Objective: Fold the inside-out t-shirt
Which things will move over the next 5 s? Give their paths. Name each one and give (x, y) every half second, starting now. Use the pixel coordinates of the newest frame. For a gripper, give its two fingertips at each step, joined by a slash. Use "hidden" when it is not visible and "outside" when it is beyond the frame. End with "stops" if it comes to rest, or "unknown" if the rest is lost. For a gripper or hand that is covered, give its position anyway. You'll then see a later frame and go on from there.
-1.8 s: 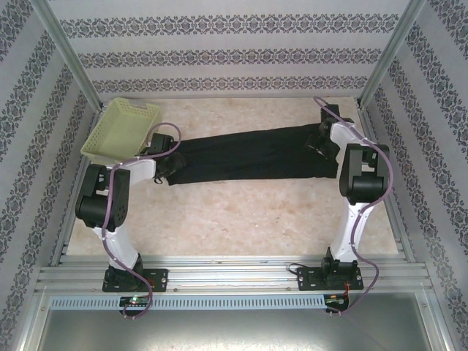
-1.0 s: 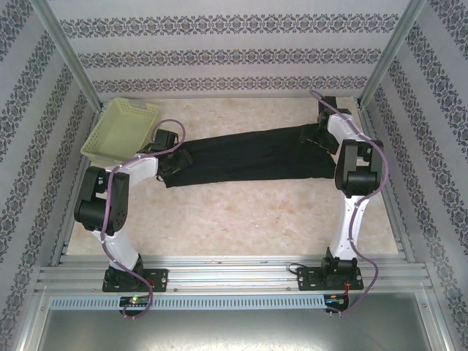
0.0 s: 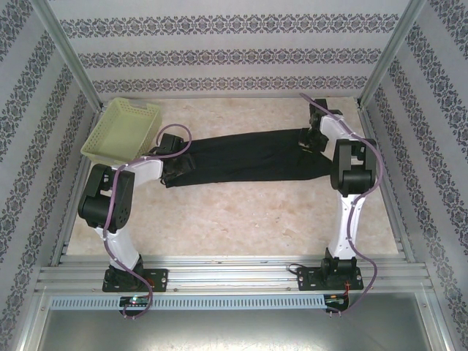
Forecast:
black t-shirt: (252, 156) (253, 162) (254, 167) (248, 170) (238, 172) (232, 172) stops
robot's left gripper: (176, 172)/(190, 165) (187, 180)/(202, 176) (185, 179)/(200, 175) (190, 184)/(201, 181) (191, 184)/(197, 182) (192, 183)/(197, 182) (189, 187)/(198, 185) (199, 166)/(213, 166) (214, 167)/(225, 168) (180, 190)/(187, 189) (215, 166)/(226, 166)
robot's right gripper: (306, 150)/(307, 150) (327, 148)/(327, 148) (312, 138)/(312, 138) (253, 143)/(253, 143) (231, 148)/(231, 148) (216, 148)/(217, 148) (201, 149)/(214, 149) (248, 134)/(262, 136) (244, 151)/(255, 155) (251, 162)/(262, 166) (243, 148)/(254, 151)

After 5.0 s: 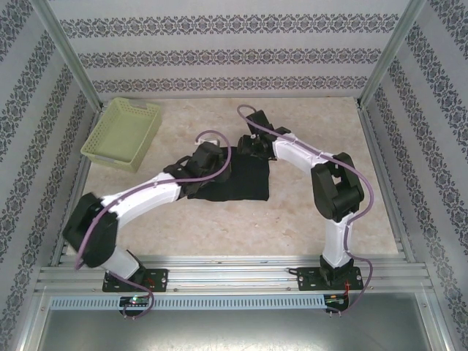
black t-shirt: (231, 175) (226, 174) (228, 176) (231, 178) (234, 179) (237, 181) (240, 183) (238, 185) (236, 188) (235, 200) (232, 138)
robot's left gripper: (215, 166)/(225, 166) (207, 162)/(216, 160) (185, 150)/(195, 146) (209, 174)/(220, 173) (174, 161)/(184, 157) (188, 165)/(198, 162) (197, 178)/(209, 174) (201, 177)/(213, 172) (204, 175)/(208, 173) (211, 177)/(212, 177) (207, 124)/(208, 124)
robot's right gripper: (243, 149)/(254, 151) (249, 156)/(259, 159) (257, 177)/(267, 180) (249, 167)/(260, 168) (259, 187)/(270, 188) (258, 180)/(273, 182) (244, 151)/(262, 152) (236, 159)/(253, 160) (237, 165)/(242, 166) (248, 179)/(249, 179) (248, 126)/(249, 126)

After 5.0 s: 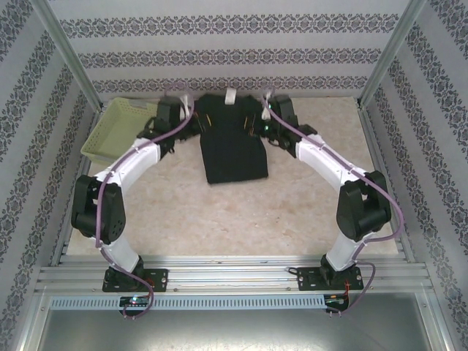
black t-shirt: (232, 138) (235, 176) (234, 183) (232, 184) (230, 184) (230, 184) (230, 184) (230, 182) (240, 172) (250, 161) (279, 150)
robot's left gripper: (207, 122)/(207, 122) (220, 171)/(221, 171) (218, 187)/(219, 187) (208, 187)/(210, 186) (187, 171)/(200, 167) (194, 170)/(200, 168) (197, 169)/(198, 168) (190, 168)/(194, 167) (165, 161)/(181, 156) (147, 177)/(170, 168) (144, 176)/(167, 167)
robot's right gripper: (248, 124)/(249, 124) (249, 169)/(250, 169) (254, 183)/(254, 183) (247, 179)/(251, 179) (259, 156)/(274, 160) (249, 163)/(254, 164) (242, 151)/(242, 151) (253, 150)/(257, 149) (240, 155)/(262, 149) (222, 182)/(245, 175) (277, 142)/(300, 137)

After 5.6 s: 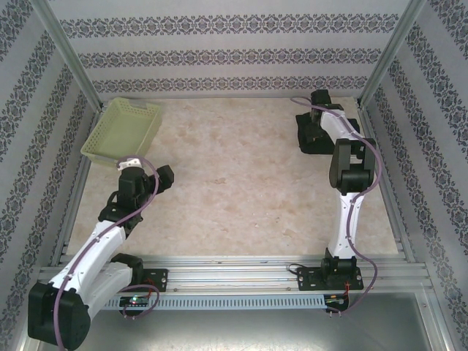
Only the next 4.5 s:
robot's left gripper: (143, 178)/(166, 169) (131, 178)/(156, 167) (114, 180)/(140, 169) (119, 172)/(147, 165) (129, 175)/(155, 172) (134, 160)/(160, 159) stops
robot's right gripper: (316, 137)/(339, 132) (311, 132)/(338, 129) (301, 155)/(328, 156) (302, 150)/(330, 150) (310, 154)/(337, 155) (304, 158)/(329, 157) stops

